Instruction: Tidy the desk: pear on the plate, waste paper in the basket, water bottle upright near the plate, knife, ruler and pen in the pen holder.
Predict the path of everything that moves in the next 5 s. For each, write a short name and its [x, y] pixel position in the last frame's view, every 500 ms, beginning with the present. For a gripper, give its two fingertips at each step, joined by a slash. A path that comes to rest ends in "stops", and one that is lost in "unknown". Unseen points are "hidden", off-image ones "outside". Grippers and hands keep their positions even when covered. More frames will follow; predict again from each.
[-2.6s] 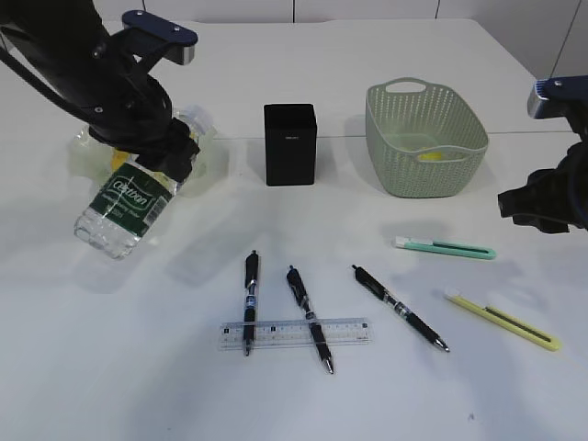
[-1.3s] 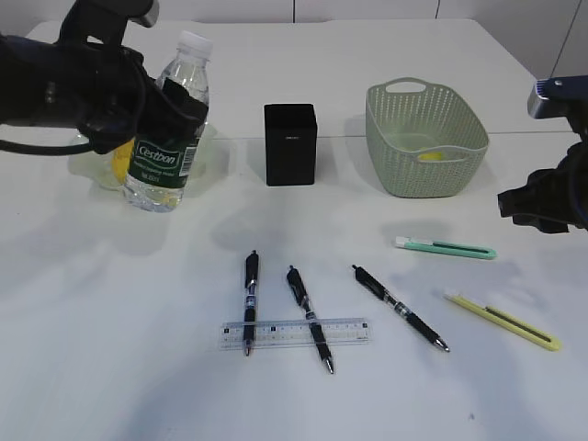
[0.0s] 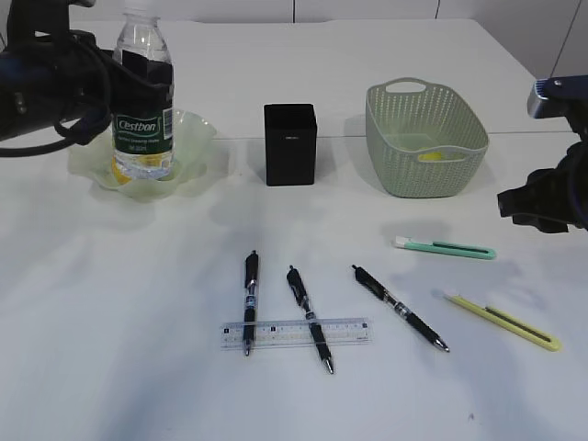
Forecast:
clear water bottle with green label: [142, 95] [122, 89] [138, 117] [153, 163] [155, 175] [156, 184] stops
robot's left gripper: [135, 64]/[167, 71] [106, 58]/[141, 65] [124, 89]/[157, 98] [145, 141]/[175, 150] [143, 147]/[172, 155] [151, 164]/[178, 172] stops
robot's right gripper: [518, 214]/[542, 210] [519, 214]/[543, 210] [518, 209]/[542, 204] [518, 204]/[541, 199] [518, 204]/[541, 199] [518, 203]/[541, 198] [517, 201]/[541, 196] stops

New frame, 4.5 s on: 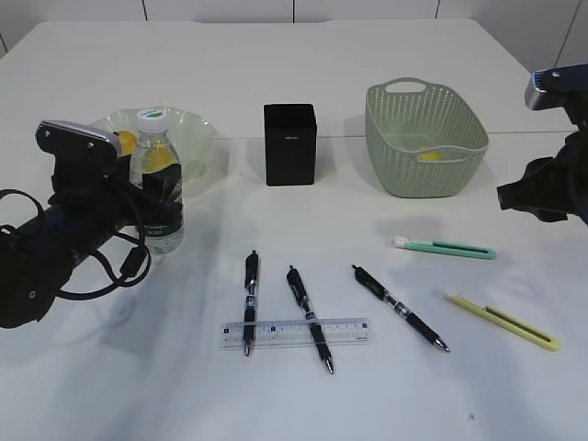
clear water bottle with green label: [156, 184] [156, 184] [156, 184] [156, 184] [156, 184] [155, 186] [152, 190] [149, 194] [145, 198] stops
robot's left gripper: [151, 164]/[179, 171] [151, 163]/[179, 171] [151, 163]/[179, 171] [150, 163]/[180, 171] [148, 163]/[182, 172] [147, 165]/[181, 174] [143, 170]/[177, 179] [134, 172]/[175, 182] [132, 171]/[173, 181] [121, 143]/[165, 153] [109, 127]/[155, 136]

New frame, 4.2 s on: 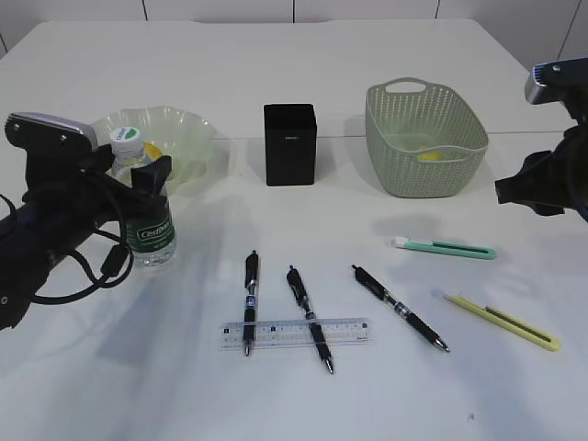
robot's left gripper: [127, 155]/[169, 165] [116, 138]/[161, 148] [104, 123]/[150, 133] [88, 109]/[137, 119] [58, 78]/[110, 91] [44, 73]/[83, 83] [45, 66]/[69, 72] [46, 89]/[71, 95] outside/[36, 102] outside outside
robot's right gripper: [513, 192]/[536, 187] [515, 194]/[538, 188] [519, 198]/[542, 191] [527, 209]/[550, 201] [533, 207]/[556, 200] [536, 197]/[560, 190] [538, 201]/[561, 193] [539, 203]/[563, 196] [542, 208]/[566, 200] [542, 208]/[566, 200] [554, 228]/[576, 219]

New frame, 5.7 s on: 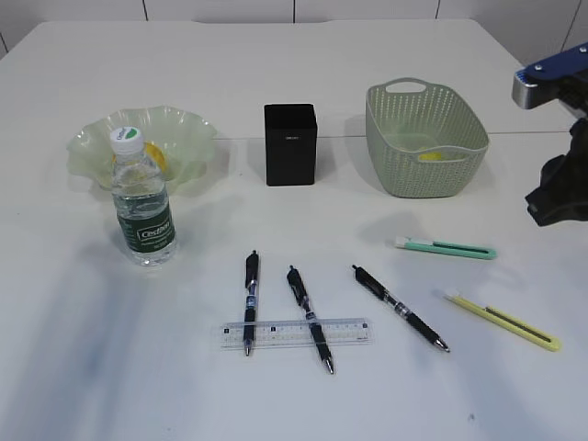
robot's right gripper: [540, 218]/[560, 206] [552, 194]/[574, 185] [555, 195]/[579, 188] [538, 213]/[559, 205] [531, 231]/[548, 220] [509, 213]/[526, 204] [489, 203]/[502, 191] [491, 202]/[504, 191] [488, 200]/[507, 193] [485, 198]/[508, 195] [489, 219]/[513, 216]

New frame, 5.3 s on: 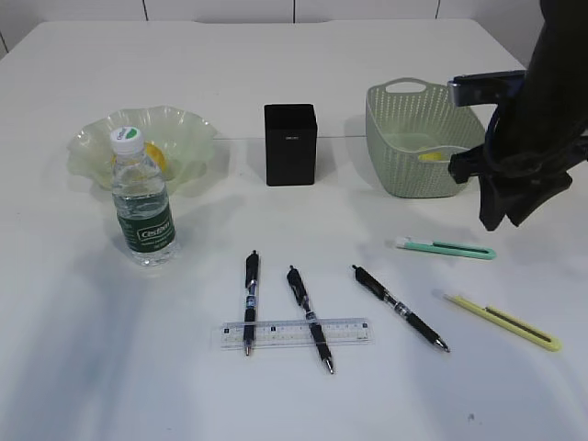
robot's right gripper: [489, 222]/[511, 218] [480, 246]/[500, 240] [483, 255]/[500, 247] [494, 279]/[505, 268] [491, 280]/[502, 268] [491, 282]/[504, 265] [483, 269]/[494, 250] [476, 282]/[487, 264] [470, 292]/[481, 274] stops

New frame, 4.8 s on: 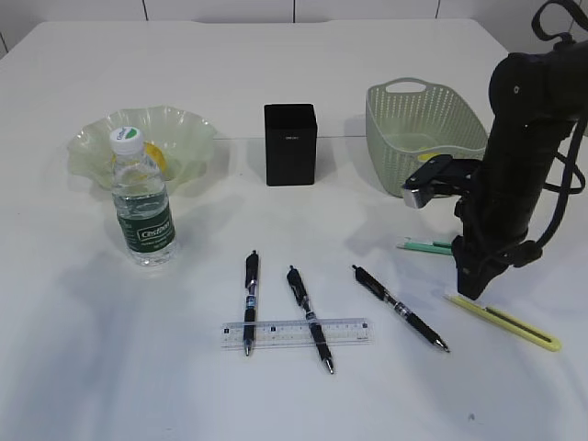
robot's right gripper: [470, 293]/[480, 275] [467, 297]/[475, 278] [466, 307]/[473, 289] [463, 307]/[471, 288] [461, 306]/[469, 287] [457, 308]/[465, 290] [459, 309]/[467, 291] [460, 308]/[469, 290] [458, 305]/[467, 287] [464, 309]/[473, 291] [465, 310]/[474, 293]

